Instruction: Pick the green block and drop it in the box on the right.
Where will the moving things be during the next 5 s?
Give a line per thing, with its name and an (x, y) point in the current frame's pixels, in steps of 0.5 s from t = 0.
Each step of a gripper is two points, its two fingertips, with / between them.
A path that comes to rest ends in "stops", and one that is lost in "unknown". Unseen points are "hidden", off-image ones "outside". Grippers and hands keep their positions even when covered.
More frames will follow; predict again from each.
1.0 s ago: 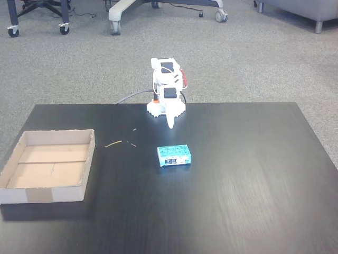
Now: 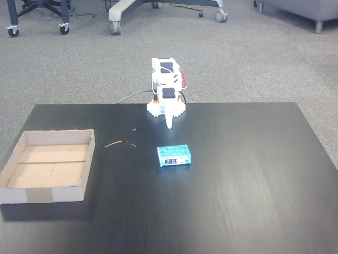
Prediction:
teal tissue pack: (174, 156) (174, 156) (174, 156) (174, 154) (173, 145) (171, 125) (102, 81) (79, 125) (71, 134) (63, 143) (54, 152)
white robot gripper: (170, 128)/(169, 126) (168, 133)/(166, 130) (166, 138)/(163, 135) (165, 142)/(161, 139) (168, 144)/(164, 138) (168, 132)/(165, 126) (93, 81)/(100, 80) (71, 127)/(77, 122) (98, 114)/(102, 110) (126, 102)/(128, 99) (154, 89)/(154, 87)

